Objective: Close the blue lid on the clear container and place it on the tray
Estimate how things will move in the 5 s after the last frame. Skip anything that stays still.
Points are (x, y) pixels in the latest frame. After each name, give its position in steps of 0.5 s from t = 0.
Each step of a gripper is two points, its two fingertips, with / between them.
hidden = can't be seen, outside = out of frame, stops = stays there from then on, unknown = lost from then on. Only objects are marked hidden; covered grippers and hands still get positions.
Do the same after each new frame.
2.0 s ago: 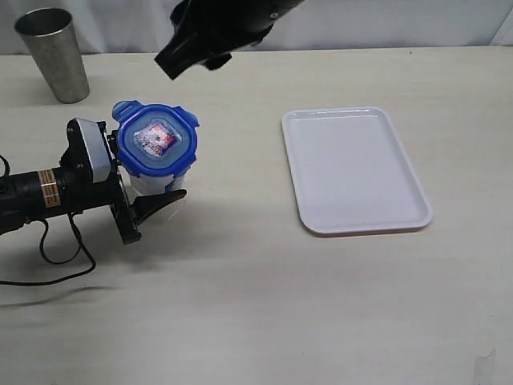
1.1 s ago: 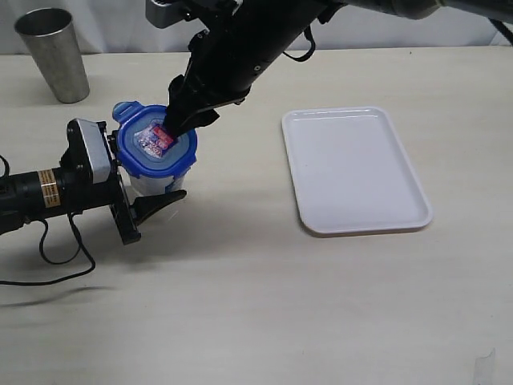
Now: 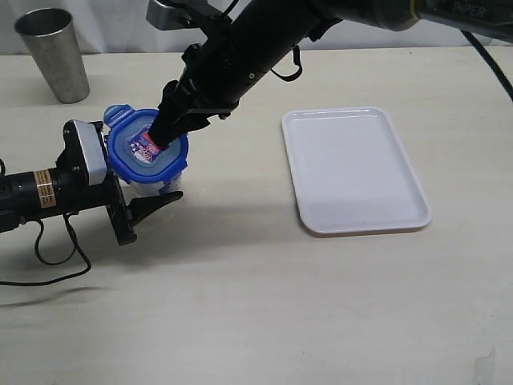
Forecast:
clear plastic container: (156, 168) (158, 169) (161, 171) (176, 180) stops
blue lid: (147, 145) (153, 151) (159, 160) (185, 180) (185, 181) (187, 184) (189, 187) (189, 188) (187, 189) (186, 189) (187, 185)
left gripper: (183, 194)/(169, 146) (183, 193)/(170, 144) (181, 191)/(170, 142) (196, 205)/(188, 154) stops
right gripper: (152, 139)/(160, 145) (155, 142)/(184, 149) (155, 147)/(220, 153) (162, 174)/(210, 193) (168, 168)/(211, 190) (167, 173)/(210, 195) (167, 176)/(210, 199) (167, 177)/(210, 201) (165, 178)/(208, 202) (165, 178)/(206, 203) (168, 174)/(208, 200)

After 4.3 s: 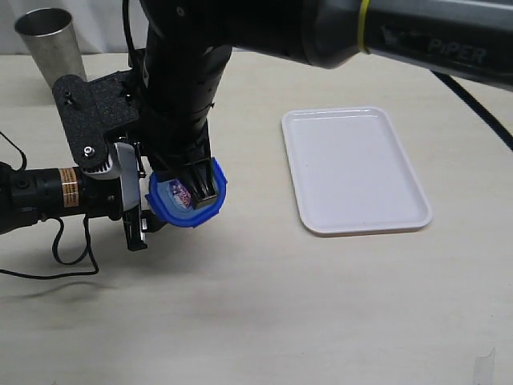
clear plastic container: (175, 184) (176, 183) (176, 181) (177, 179) (176, 181) (176, 183) (176, 184) (174, 186) (175, 192) (176, 181) (174, 169)
blue lid: (186, 190) (187, 186) (188, 183) (189, 179) (188, 182) (188, 185) (189, 188) (188, 197) (199, 216) (187, 183) (178, 154)
left gripper: (192, 209)/(186, 158) (194, 207)/(187, 156) (196, 206)/(188, 154) (197, 204)/(188, 152) (195, 206)/(187, 155) (194, 208)/(187, 156) (193, 209)/(187, 158) (190, 213)/(184, 162) (187, 221)/(184, 169) (196, 206)/(188, 155) (202, 191)/(186, 144)
right gripper: (163, 179)/(205, 204) (167, 176)/(207, 201) (170, 172)/(209, 198) (173, 169)/(212, 195) (170, 171)/(210, 197) (168, 172)/(211, 200) (169, 173)/(214, 201) (171, 178)/(218, 203) (190, 197)/(235, 214) (161, 168)/(208, 205) (203, 111)/(226, 125)

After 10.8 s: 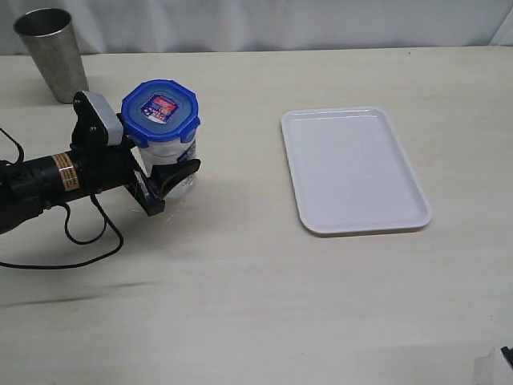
clear plastic container: (168, 154) (168, 154) (168, 154) (168, 154) (203, 130) (248, 114) (293, 103) (290, 94) (318, 94) (347, 94) (375, 95)
blue lid: (160, 111) (160, 111) (160, 111) (160, 111) (196, 88) (261, 96) (330, 113) (319, 136) (347, 110) (374, 83) (402, 57)
left gripper: (200, 163)/(177, 127) (200, 163)/(177, 127) (200, 162)/(177, 127) (200, 162)/(177, 127) (235, 142)/(212, 106) (265, 134)/(259, 91) (291, 129)/(307, 79) (282, 113)/(315, 77) (319, 115)/(333, 78) (356, 116)/(350, 79) (393, 118)/(368, 79)

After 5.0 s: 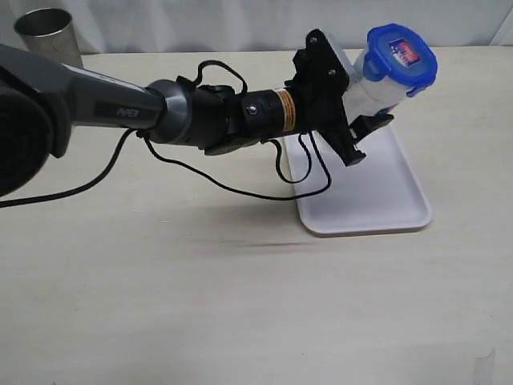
clear plastic container: (375, 95) (370, 123) (365, 133) (362, 139) (358, 140) (352, 141) stops
blue lid: (402, 57) (383, 80) (375, 85) (372, 92) (370, 95) (364, 93) stops
left gripper: (393, 118)/(368, 79) (394, 140)/(372, 107) (392, 146)/(372, 115) (388, 153)/(369, 121) (383, 158)/(366, 124) (359, 169)/(347, 128) (340, 175)/(334, 132) (289, 144)/(291, 107) (248, 120)/(256, 88) outside outside

